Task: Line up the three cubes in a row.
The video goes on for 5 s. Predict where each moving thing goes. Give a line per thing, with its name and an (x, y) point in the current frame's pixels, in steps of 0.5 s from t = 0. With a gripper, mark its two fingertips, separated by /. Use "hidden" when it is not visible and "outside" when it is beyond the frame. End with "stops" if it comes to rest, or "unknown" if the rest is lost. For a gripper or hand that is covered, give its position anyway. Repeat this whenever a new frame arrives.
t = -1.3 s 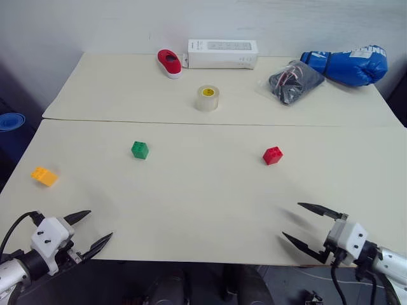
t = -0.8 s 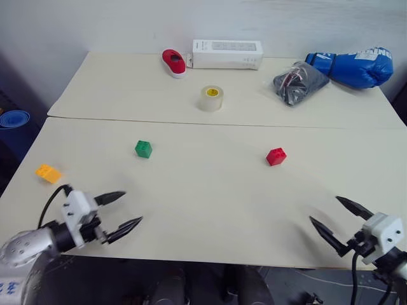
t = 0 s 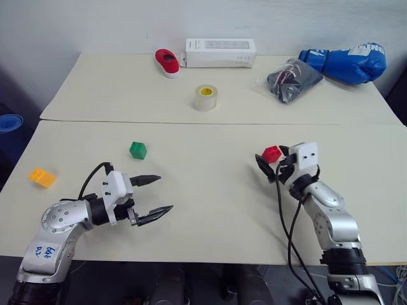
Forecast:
red toy brick: (273, 156) (263, 167) (252, 184) (242, 200) stops
green toy brick: (139, 150) (139, 150) (139, 150) (139, 150) (140, 150) (141, 150) (141, 151) (195, 198) (216, 198) (207, 198) (201, 199)
left gripper: (162, 177)/(174, 206) (149, 177)/(163, 204) (132, 178)/(150, 202) (116, 178)/(137, 200) (104, 171)/(127, 182) (120, 158)/(140, 163) (132, 148)/(149, 149) (199, 190)/(198, 206) (220, 190)/(218, 205) (211, 191)/(209, 206) (192, 186)/(193, 207)
right gripper: (279, 146)/(256, 154) (268, 155)/(254, 168) (256, 164)/(249, 186) (244, 173)/(244, 205) (261, 160)/(251, 188) (267, 158)/(252, 184) (272, 158)/(254, 182) (279, 188)/(272, 223) (286, 190)/(274, 223) (286, 189)/(274, 221) (283, 186)/(271, 219)

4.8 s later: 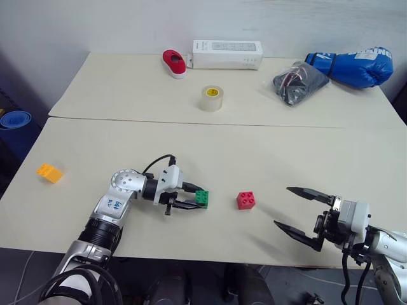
yellow toy brick: (45, 176) (45, 176) (45, 176) (45, 176) (48, 173) (42, 175) (109, 140) (159, 198) (167, 199) (162, 197) (161, 197)
left gripper: (205, 191)/(203, 207) (172, 179)/(177, 207) (92, 172)/(111, 179) (26, 173)/(56, 159) (27, 173)/(52, 159) (31, 177)/(43, 171) (102, 138)/(116, 147) (158, 191)/(160, 206) (167, 191)/(167, 207) (154, 187)/(154, 208) (139, 182)/(137, 213)
right gripper: (286, 188)/(273, 220) (277, 183)/(267, 217) (265, 178)/(256, 213) (253, 177)/(245, 213) (250, 172)/(242, 208) (251, 170)/(242, 206) (258, 177)/(250, 212) (272, 188)/(263, 223) (276, 192)/(266, 226) (279, 187)/(270, 223) (283, 184)/(277, 221)

